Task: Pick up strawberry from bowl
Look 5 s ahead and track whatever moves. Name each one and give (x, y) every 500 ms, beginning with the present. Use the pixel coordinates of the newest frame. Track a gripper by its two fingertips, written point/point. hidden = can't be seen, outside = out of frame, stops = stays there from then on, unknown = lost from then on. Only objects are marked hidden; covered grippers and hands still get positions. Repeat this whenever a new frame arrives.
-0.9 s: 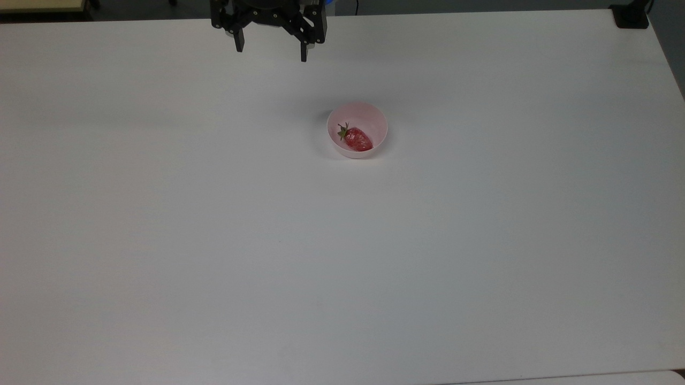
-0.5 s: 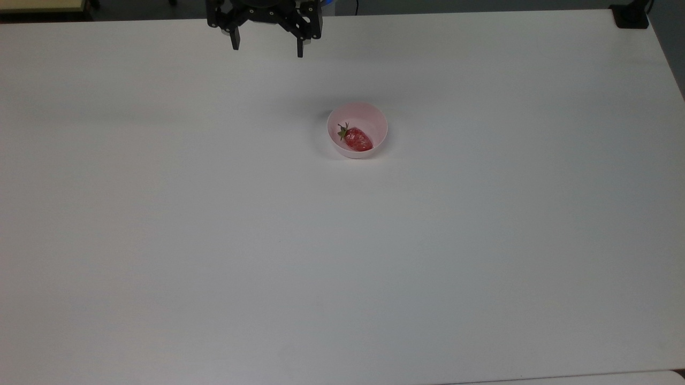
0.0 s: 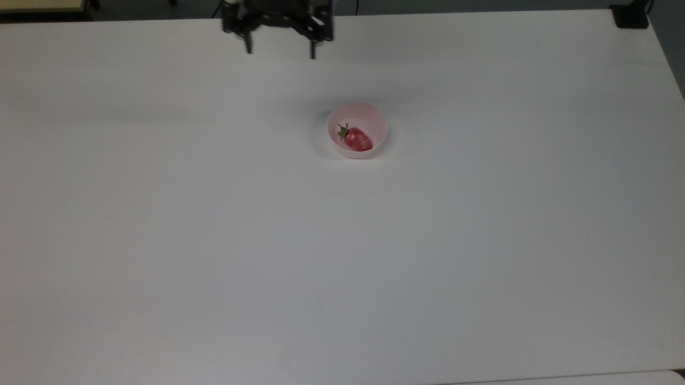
red strawberry: (356, 138) (356, 138) (356, 138) (356, 138) (356, 138) (352, 136) (349, 133) (330, 124) (237, 120) (187, 121) (183, 122)
gripper: (252, 49)/(309, 55) (327, 96)/(372, 95) (332, 118)/(369, 116) (335, 130)/(369, 128) (337, 138)/(369, 136) (344, 139)/(362, 138) (342, 138)/(360, 137) (331, 125)/(350, 125) (223, 118)/(243, 119) (177, 121)/(198, 122) (155, 114)/(202, 121)

